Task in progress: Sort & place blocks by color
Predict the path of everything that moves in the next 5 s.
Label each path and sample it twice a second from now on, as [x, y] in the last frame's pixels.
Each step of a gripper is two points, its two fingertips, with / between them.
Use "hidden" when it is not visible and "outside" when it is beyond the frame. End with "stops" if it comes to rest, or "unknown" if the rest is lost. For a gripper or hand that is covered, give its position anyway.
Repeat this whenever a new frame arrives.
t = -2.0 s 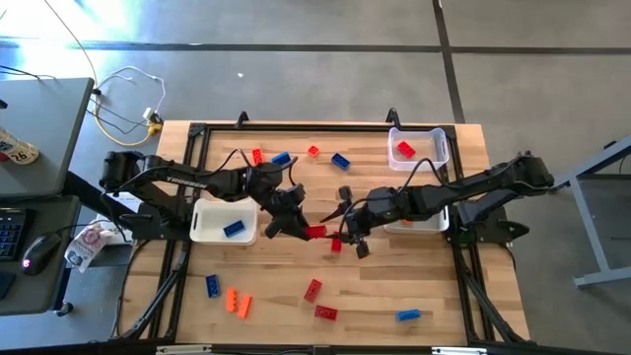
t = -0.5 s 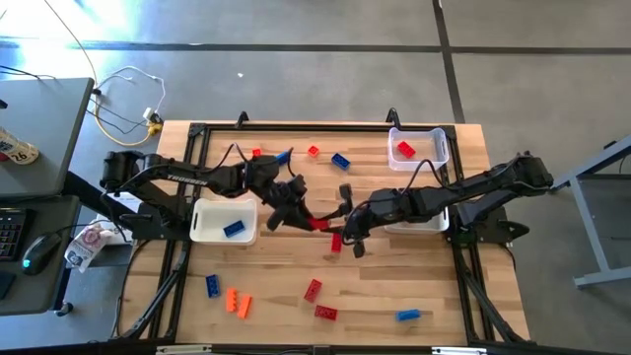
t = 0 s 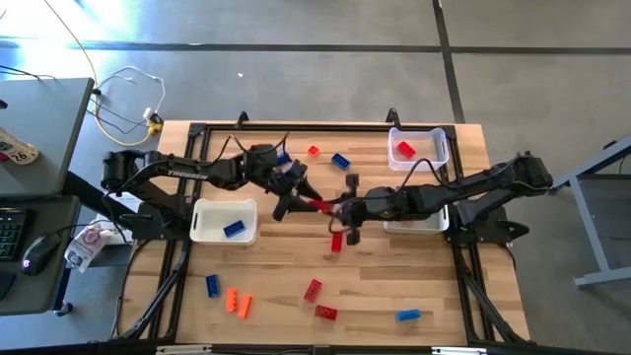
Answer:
red block: [320, 206] [340, 160] hidden hidden hidden hidden hidden [403, 154] stops
robot's left gripper: [322, 200]/[318, 210] [311, 156]/[312, 167] [295, 138]/[301, 149] [286, 126]/[293, 137] [281, 121]/[289, 131] [277, 127]/[284, 137] [276, 142]/[283, 152] [278, 150]/[284, 160] [277, 154]/[283, 164] [279, 157]/[282, 162] [278, 156]/[280, 159]
robot's right gripper: [323, 209]/[323, 203] [341, 164]/[342, 159] [363, 145]/[365, 141] [386, 138]/[389, 135] [397, 138]/[401, 136] [401, 142]/[405, 140] [401, 150]/[405, 149] [400, 154]/[407, 149] stops

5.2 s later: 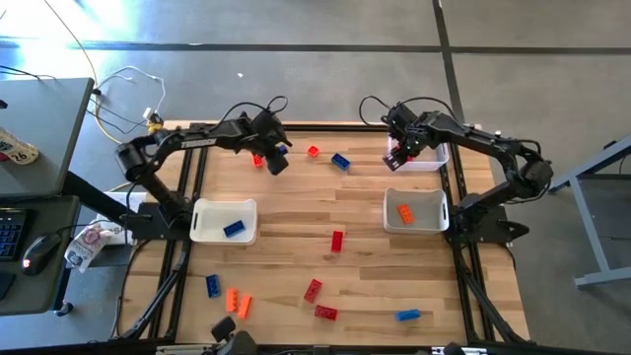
blue block: [279, 152] [265, 171] [251, 190] [238, 209] hidden hidden hidden hidden hidden hidden [232, 222]
robot's left gripper: [278, 152]/[280, 155] [267, 161]/[269, 165] [247, 186]/[248, 190] [234, 208]/[235, 212] [227, 216]/[230, 221] [226, 214]/[231, 223] [227, 213]/[234, 224] stops
robot's right gripper: [396, 159]/[404, 153] [382, 161]/[390, 154] [359, 171]/[364, 164] [355, 180]/[360, 172] [353, 192]/[357, 182] [353, 213]/[352, 202] [347, 222]/[341, 211] [343, 231]/[335, 222] [342, 245]/[332, 238] stops

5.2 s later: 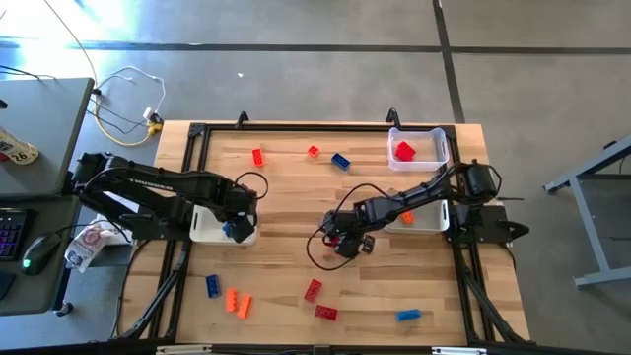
red block: [336, 241] hidden hidden hidden hidden hidden [415, 138] hidden hidden hidden [419, 143]
robot's left gripper: [234, 216]/[241, 226] [235, 216]/[242, 226] [242, 213]/[247, 225] [261, 197]/[265, 210] [278, 169]/[282, 182] [280, 149]/[286, 161] [275, 146]/[282, 157] [263, 137]/[273, 144] [263, 144]/[272, 150] [264, 173]/[273, 179] [263, 212]/[272, 218]
robot's right gripper: [340, 243]/[330, 239] [337, 240]/[332, 236] [333, 207]/[331, 200] [348, 158]/[349, 151] [379, 122]/[384, 117] [393, 125]/[399, 121] [400, 139]/[406, 136] [399, 146]/[404, 143] [397, 148]/[407, 140] [399, 142]/[410, 134] [398, 141]/[409, 134]

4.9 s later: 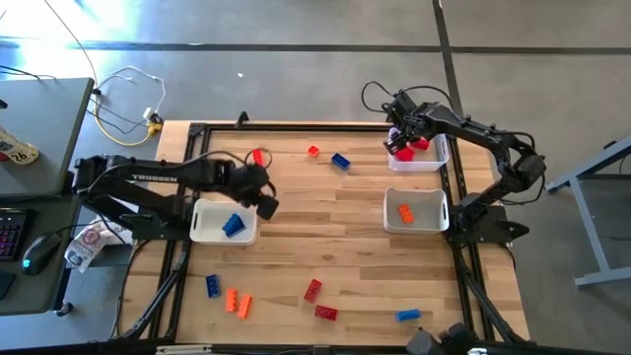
orange block: [231, 300] [231, 300] [231, 300] [231, 300] [231, 300] hidden hidden hidden hidden [249, 185] [253, 155]
robot's left gripper: [265, 203]/[274, 209] [256, 238]/[266, 244] [237, 264]/[248, 268] [224, 280]/[237, 283] [222, 290]/[235, 292] [224, 292]/[238, 294] [228, 295]/[241, 298] [234, 291]/[238, 292] [239, 269]/[243, 270] [254, 213]/[258, 215] [255, 157]/[259, 159]
robot's right gripper: [398, 141]/[409, 134] [398, 142]/[408, 134] [395, 144]/[406, 136] [395, 144]/[406, 136] [395, 144]/[405, 137] [394, 145]/[404, 138] [394, 145]/[404, 137] [394, 145]/[404, 137] [388, 148]/[397, 140] [385, 147]/[393, 137] [372, 149]/[378, 138]

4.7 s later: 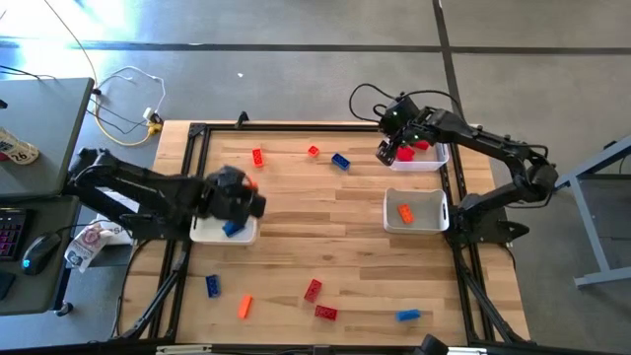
orange block: [249, 185] [259, 147] [274, 133] [290, 134] [303, 140] [311, 142] [315, 143] [316, 146] [316, 148] [318, 151] hidden
robot's left gripper: [252, 186]/[256, 188] [264, 144]/[268, 146] [277, 127]/[280, 130] [293, 131]/[295, 135] [306, 139]/[306, 144] [319, 140]/[319, 145] [321, 142]/[321, 147] [322, 146]/[322, 151] [322, 146]/[322, 152] [322, 149]/[322, 156] [317, 139]/[320, 153]
robot's right gripper: [378, 148]/[385, 138] [368, 150]/[373, 139] [355, 153]/[358, 141] [332, 162]/[332, 147] [321, 169]/[320, 151] [321, 161]/[321, 144] [321, 152]/[324, 135] [315, 157]/[316, 140] [315, 154]/[316, 149] [319, 157]/[320, 152] [337, 164]/[339, 160]

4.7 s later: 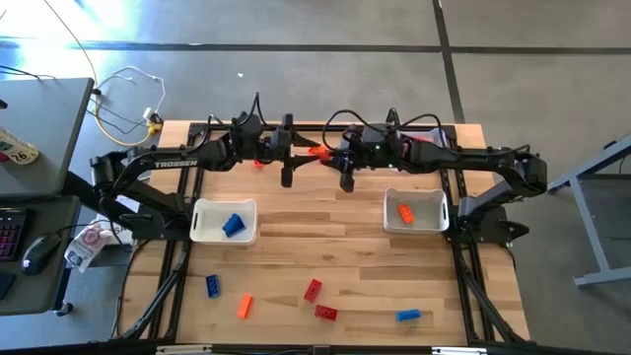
orange block: [320, 153] hidden hidden hidden hidden hidden hidden [395, 217] stops
robot's left gripper: [321, 149]/[321, 159] [314, 138]/[318, 152] [308, 144]/[312, 158] [304, 150]/[307, 163] [304, 150]/[307, 164] [304, 150]/[307, 164] [304, 150]/[307, 164] [298, 148]/[302, 162] [283, 153]/[287, 165] [279, 156]/[284, 169] [279, 156]/[284, 168]
robot's right gripper: [323, 159]/[324, 155] [350, 169]/[352, 165] [375, 179]/[378, 175] [395, 194]/[398, 190] [401, 211]/[405, 207] [402, 214]/[406, 211] [400, 212]/[408, 204] [392, 195]/[399, 186] [353, 172]/[358, 161] [331, 150]/[336, 139] [333, 148]/[339, 140]

